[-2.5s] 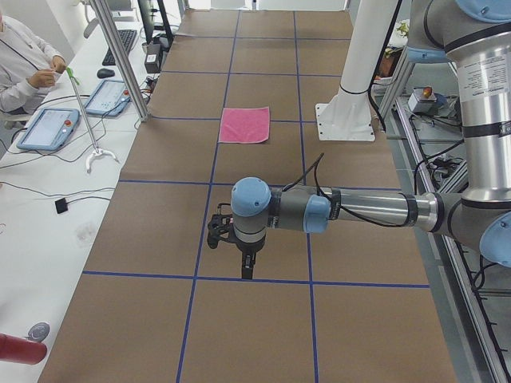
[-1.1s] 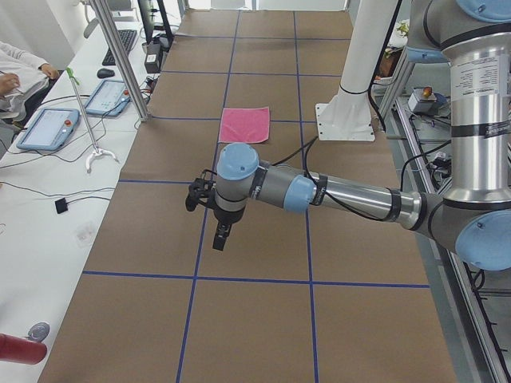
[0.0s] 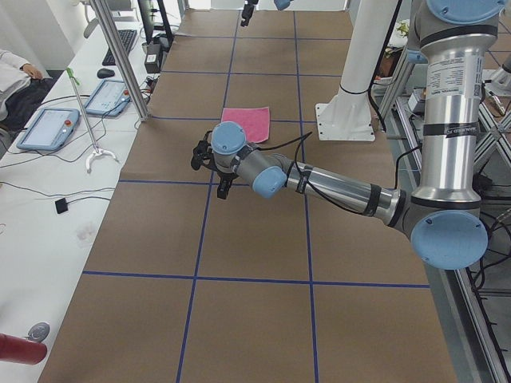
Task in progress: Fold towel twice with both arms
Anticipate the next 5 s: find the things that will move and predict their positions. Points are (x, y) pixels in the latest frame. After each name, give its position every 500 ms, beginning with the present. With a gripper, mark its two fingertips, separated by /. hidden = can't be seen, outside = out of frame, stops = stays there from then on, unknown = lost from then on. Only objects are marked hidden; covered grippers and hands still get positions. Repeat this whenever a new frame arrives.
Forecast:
robot's left gripper: (224, 194)/(233, 171) (237, 178)/(238, 156) (246, 153)/(241, 133) (259, 134)/(250, 118) (268, 136)/(259, 122) (269, 140)/(264, 132) (269, 143)/(264, 135) (268, 143)/(265, 137) (267, 141)/(265, 137) stops
robot's right gripper: (242, 24)/(245, 23) (248, 37)/(253, 38) (252, 52)/(261, 54) (256, 67)/(267, 71) (261, 78)/(271, 82) (262, 82)/(273, 85) (265, 84)/(275, 87) (265, 85)/(276, 87) (265, 85)/(276, 88) (266, 88)/(276, 90) (265, 97)/(274, 98)

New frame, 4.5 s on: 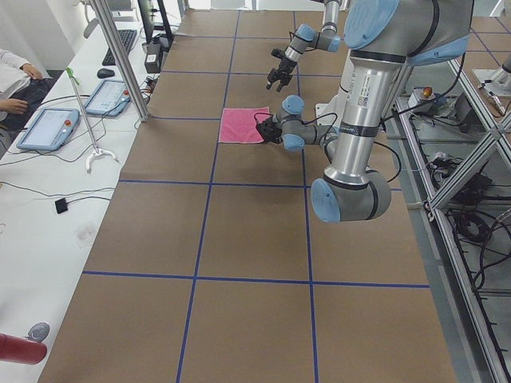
pink and grey towel: (245, 125) (245, 125) (245, 125) (245, 125) (245, 125) (245, 125) (245, 125) (245, 125) (245, 124) (250, 118) (256, 115)
robot's left gripper: (266, 139)/(266, 139) (266, 139)/(266, 139) (266, 138)/(266, 138) (266, 138)/(266, 138) (266, 138)/(266, 138) (266, 139)/(266, 139) (266, 139)/(266, 139) (266, 139)/(266, 139) (266, 137)/(266, 137) (268, 128)/(268, 128) (272, 118)/(272, 118)
robot's right gripper: (266, 88)/(276, 90) (265, 97)/(274, 98) (265, 102)/(273, 103) (265, 105)/(272, 105) (264, 105)/(270, 105) (263, 105)/(268, 105) (262, 105)/(268, 106) (263, 107)/(267, 107) (263, 104)/(263, 104) (269, 95)/(269, 95) (277, 90)/(277, 90)

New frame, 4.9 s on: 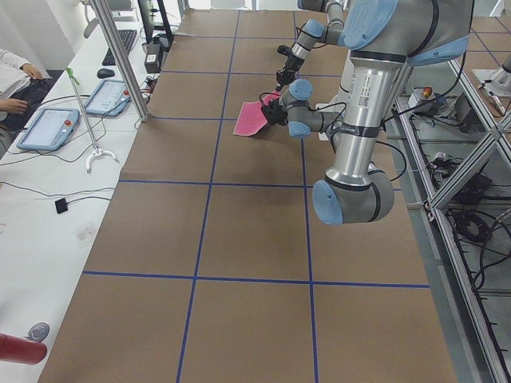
robot's left gripper: (271, 119)/(271, 119) (270, 119)/(270, 119) (265, 121)/(265, 121) (259, 120)/(259, 120) (252, 121)/(252, 121) (249, 123)/(249, 123) (247, 124)/(247, 124) (246, 125)/(246, 125) (244, 127)/(244, 127) (244, 129)/(239, 118) (249, 132)/(242, 116)
robot's right gripper: (276, 90)/(276, 90) (273, 91)/(273, 91) (262, 93)/(262, 93) (257, 94)/(257, 94) (257, 95)/(257, 95) (256, 95)/(256, 95) (255, 95)/(255, 95) (253, 94)/(253, 94) (249, 95)/(250, 95) (243, 93)/(252, 92) (239, 89)/(248, 85)

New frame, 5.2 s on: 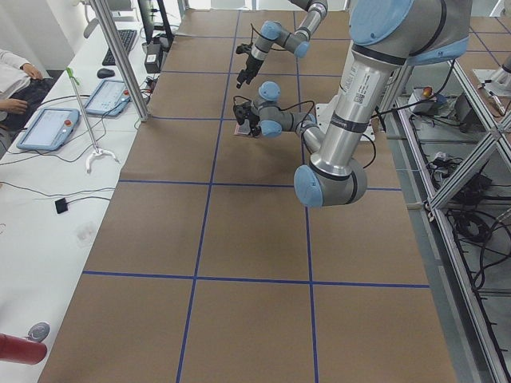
pink and grey towel: (248, 120) (248, 120) (248, 120) (248, 120) (248, 120) (248, 120) (248, 120) (248, 121) (248, 125) (248, 130) (249, 134)
robot's left gripper: (250, 134)/(244, 117) (253, 136)/(247, 120) (254, 136)/(250, 125) (255, 136)/(251, 126) (257, 137)/(253, 127) (257, 137)/(254, 128) (257, 136)/(254, 130) (256, 136)/(255, 131) (256, 134)/(255, 133) (257, 137)/(257, 137) (252, 148)/(252, 148)
robot's right gripper: (237, 86)/(246, 82) (233, 76)/(239, 70) (232, 72)/(237, 65) (231, 71)/(237, 64) (231, 71)/(237, 64) (232, 71)/(237, 64) (232, 71)/(237, 64) (231, 71)/(237, 64) (230, 69)/(235, 62) (229, 67)/(234, 60) (230, 65)/(234, 57)

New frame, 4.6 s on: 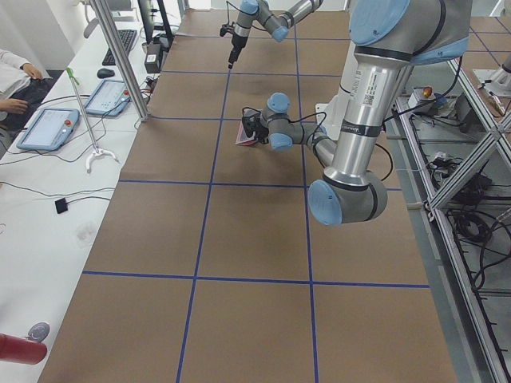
robot's left gripper: (255, 139)/(255, 139) (251, 149)/(251, 149) (250, 137)/(250, 137) (255, 122)/(255, 122) (256, 113)/(256, 113) (253, 109)/(253, 109) (252, 112)/(252, 112) (254, 118)/(252, 106) (250, 122)/(250, 108) (240, 143)/(245, 130) (227, 177)/(237, 162)
robot's right gripper: (229, 66)/(234, 59) (230, 64)/(234, 57) (230, 64)/(234, 57) (230, 64)/(235, 57) (230, 64)/(235, 57) (230, 64)/(235, 57) (230, 64)/(235, 57) (229, 63)/(234, 56) (227, 53)/(231, 45) (235, 28)/(235, 20) (247, 10)/(246, 2)

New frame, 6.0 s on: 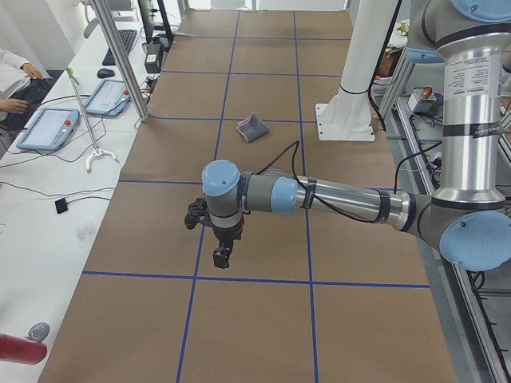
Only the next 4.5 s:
robot's left gripper: (226, 266)/(237, 241) (231, 278)/(239, 251) (233, 273)/(237, 245) (234, 267)/(238, 239) stops

